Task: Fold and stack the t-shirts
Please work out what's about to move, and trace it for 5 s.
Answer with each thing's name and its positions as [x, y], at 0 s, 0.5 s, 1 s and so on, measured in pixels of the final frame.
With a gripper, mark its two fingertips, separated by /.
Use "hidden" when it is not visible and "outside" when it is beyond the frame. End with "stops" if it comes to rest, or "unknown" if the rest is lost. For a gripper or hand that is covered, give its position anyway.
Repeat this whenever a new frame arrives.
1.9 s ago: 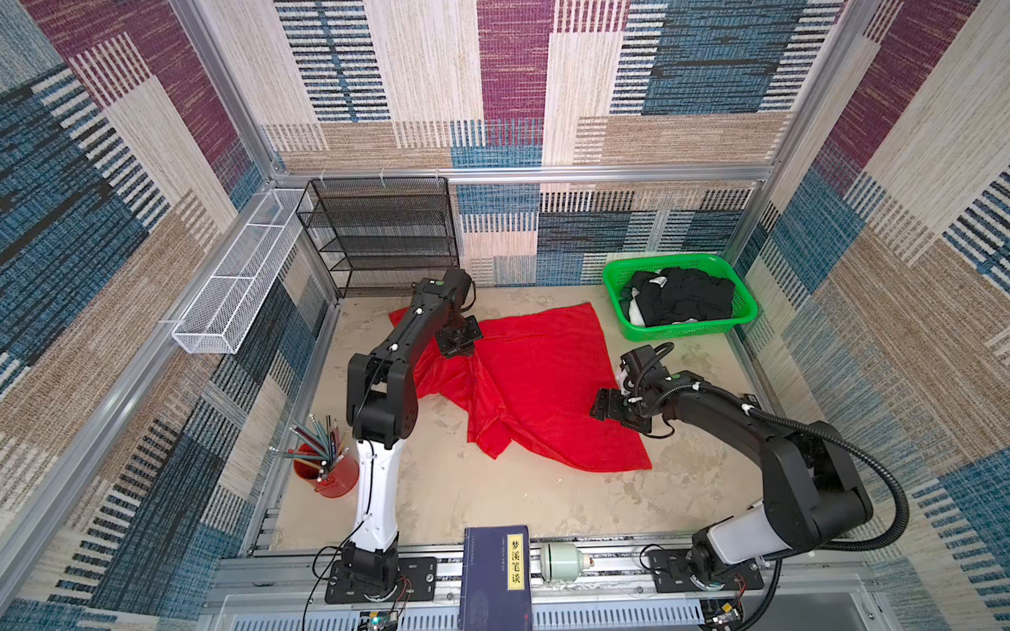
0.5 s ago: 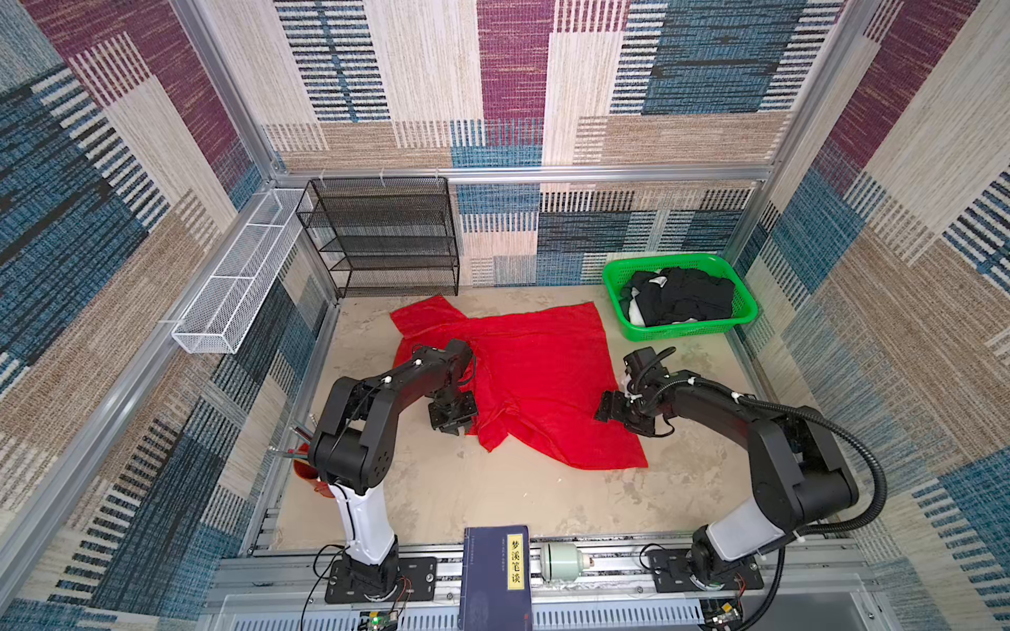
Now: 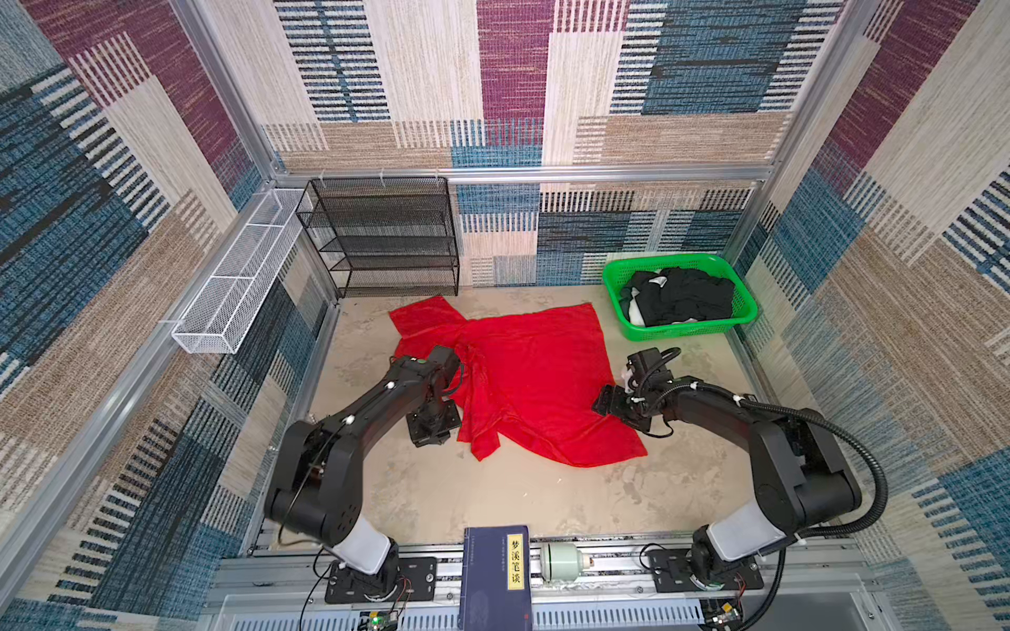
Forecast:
red t-shirt: [522, 377] [524, 377] [524, 377] [522, 380] [510, 396] [505, 408] [505, 418] [508, 422] [515, 416] stops
left gripper: [439, 439]/[453, 434] [447, 432]/[462, 427] [454, 433]/[466, 430] [453, 446]/[459, 445] [419, 486]/[424, 483] [413, 474]/[418, 471] [424, 428]/[430, 425] [433, 399]/[439, 396] [437, 394]/[444, 391] [435, 394]/[444, 391] [408, 418]/[423, 411]
right gripper: [595, 407]/[595, 413] [599, 412]/[599, 418] [601, 413]/[601, 420] [602, 414]/[602, 420] [604, 418]/[604, 424] [592, 403]/[592, 410] [571, 376]/[571, 382] [564, 359]/[564, 365] [579, 357]/[579, 363] [591, 358]/[591, 365] [597, 375]/[597, 382]

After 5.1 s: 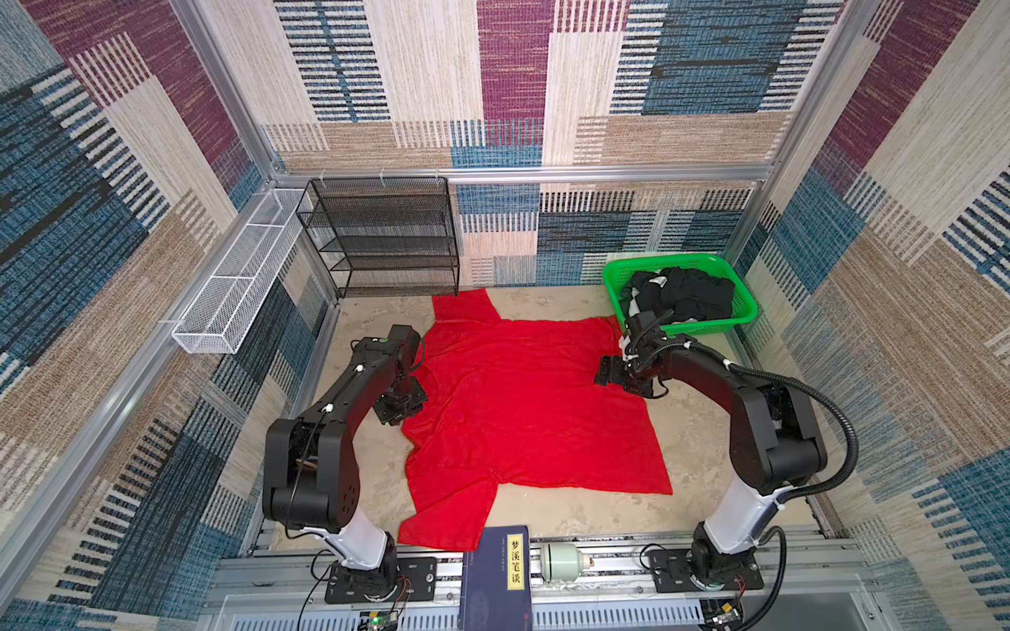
red t-shirt: [521, 412] [521, 412] [513, 433] [514, 443] stops
left gripper: [402, 423]/[418, 415] [425, 402]/[434, 398] [415, 438]/[423, 435] [410, 393]/[426, 387] [420, 381]/[435, 376] [404, 398]/[420, 390] [396, 361]/[412, 352] [398, 351]/[413, 342] stops
right gripper: [598, 379]/[598, 385] [585, 376]/[585, 382] [582, 411]/[582, 417] [585, 363]/[586, 370] [582, 335]/[584, 343] [587, 344]/[589, 350] [584, 336]/[589, 342] stops

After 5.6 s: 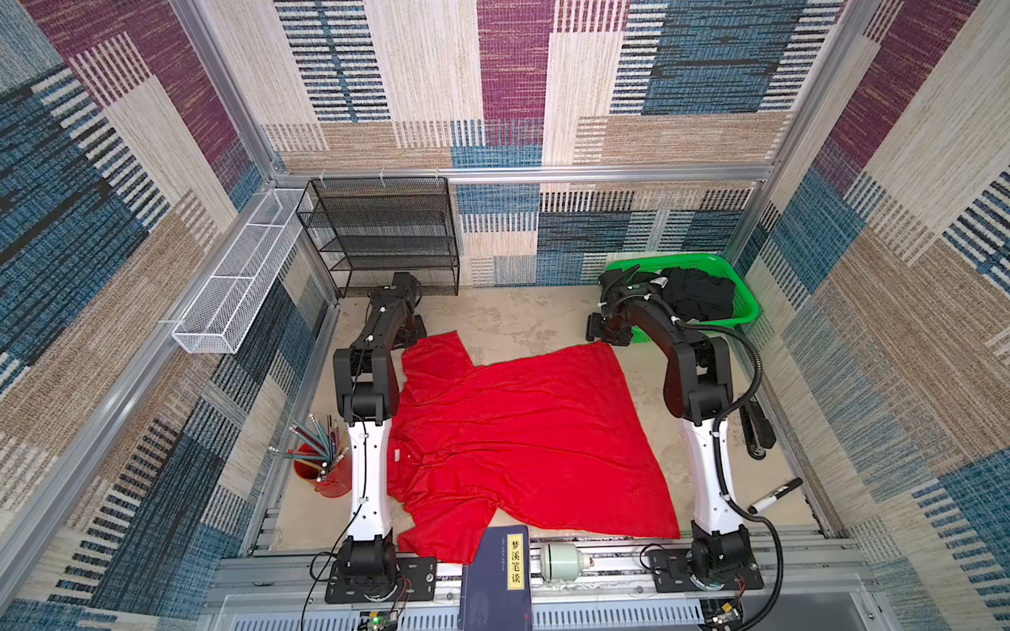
left gripper: [409, 349]/[421, 342] [400, 362]/[413, 355] [396, 351]/[402, 347] [401, 353]/[410, 348] [402, 360]/[415, 353] [402, 361]/[417, 353] [402, 360]/[414, 354] [402, 361]/[410, 357] [394, 364]/[399, 360] [380, 367]/[384, 362] [366, 368]/[369, 364]
right gripper: [589, 336]/[593, 342] [592, 336]/[597, 342] [592, 336]/[597, 342] [594, 335]/[599, 341] [589, 338]/[596, 344] [589, 345]/[596, 350] [587, 346]/[593, 350] [583, 343]/[588, 347] [578, 340]/[583, 344] [573, 337]/[578, 340] [568, 333]/[573, 336]

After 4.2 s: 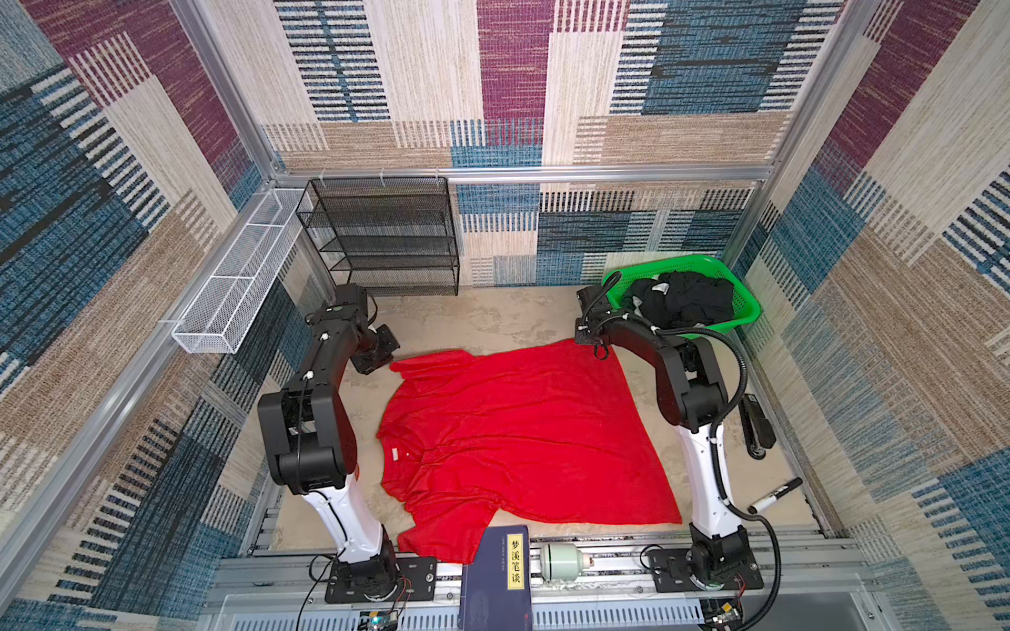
left gripper: [388, 366]/[393, 361] [374, 367]/[378, 363] [367, 369]/[370, 366] [368, 365]/[372, 362] [370, 356]/[373, 353] [370, 362]/[373, 358] [372, 375]/[376, 371] [380, 414]/[385, 409] [391, 429]/[398, 424] [404, 411]/[417, 405] [407, 408]/[423, 402]
right gripper: [576, 339]/[581, 342] [571, 335]/[576, 338] [568, 333]/[573, 336] [569, 330]/[573, 333] [574, 324]/[578, 328] [584, 323]/[588, 326] [594, 326]/[598, 330] [602, 349]/[607, 352] [599, 362]/[604, 366] [579, 360]/[583, 365] [574, 366]/[579, 371]

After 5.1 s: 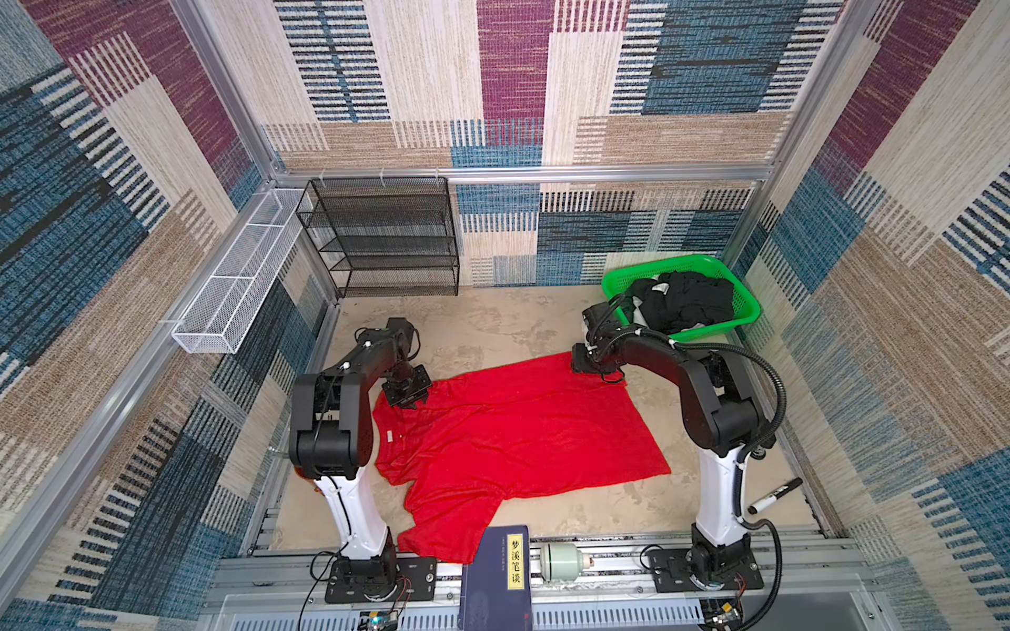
red t-shirt: [508, 439] [508, 437] [506, 436] [506, 434] [505, 428] [502, 417] [498, 406] [495, 398] stops
left gripper: [407, 409]/[423, 402] [412, 412]/[428, 405] [411, 416]/[427, 410] [425, 436]/[441, 430] [429, 432]/[445, 426] [419, 406]/[434, 399] [408, 380]/[423, 372] [403, 400]/[418, 393] [401, 452]/[417, 446] [425, 483]/[438, 478] [459, 481]/[470, 478]
right gripper: [574, 368]/[579, 372] [573, 366]/[578, 371] [572, 364]/[576, 368] [570, 361]/[575, 366] [568, 354]/[573, 359] [566, 345]/[570, 349] [563, 335]/[568, 340] [573, 349]/[577, 354] [591, 379]/[594, 385] [597, 391]/[600, 398] [599, 390]/[603, 397]

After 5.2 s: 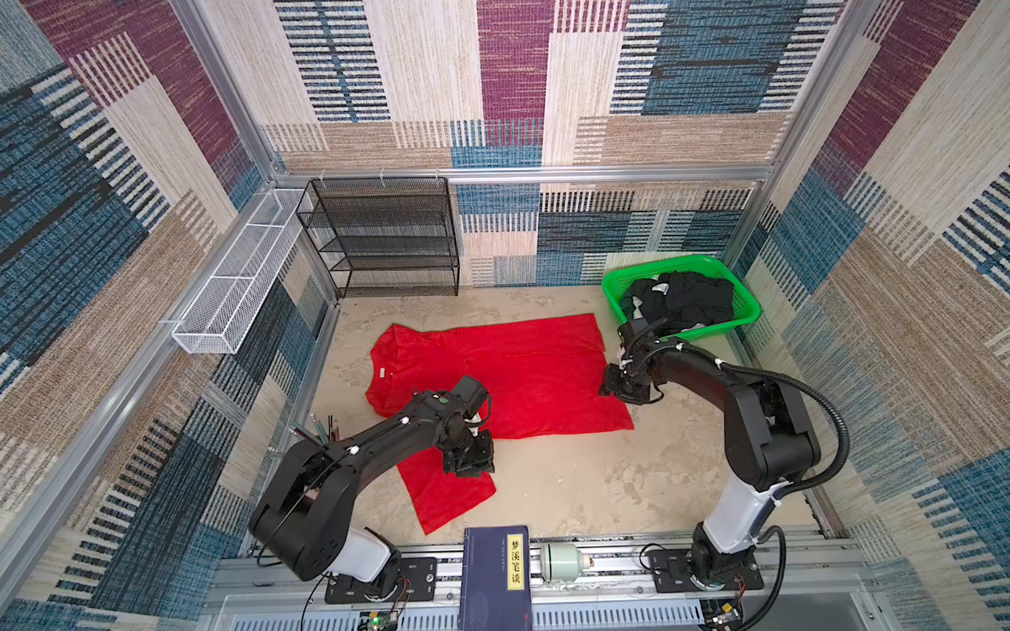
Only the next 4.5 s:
red t-shirt: [491, 394] [491, 394] [491, 394] [491, 393] [489, 391] [488, 390] [483, 375] [483, 365] stops
left gripper: [470, 476]/[481, 473] [425, 517]/[440, 510] [423, 521]/[436, 514] [422, 525]/[432, 518] [416, 512]/[423, 506] [409, 495]/[413, 491] [400, 419]/[405, 414] [390, 369]/[395, 364] [394, 334]/[399, 330] [398, 320]/[402, 317]
right gripper: [601, 390]/[604, 396] [600, 388]/[604, 394] [610, 400]/[615, 407] [621, 411]/[626, 419] [623, 406]/[627, 412] [623, 396]/[627, 401] [608, 351]/[611, 356] [601, 337]/[604, 341] stops

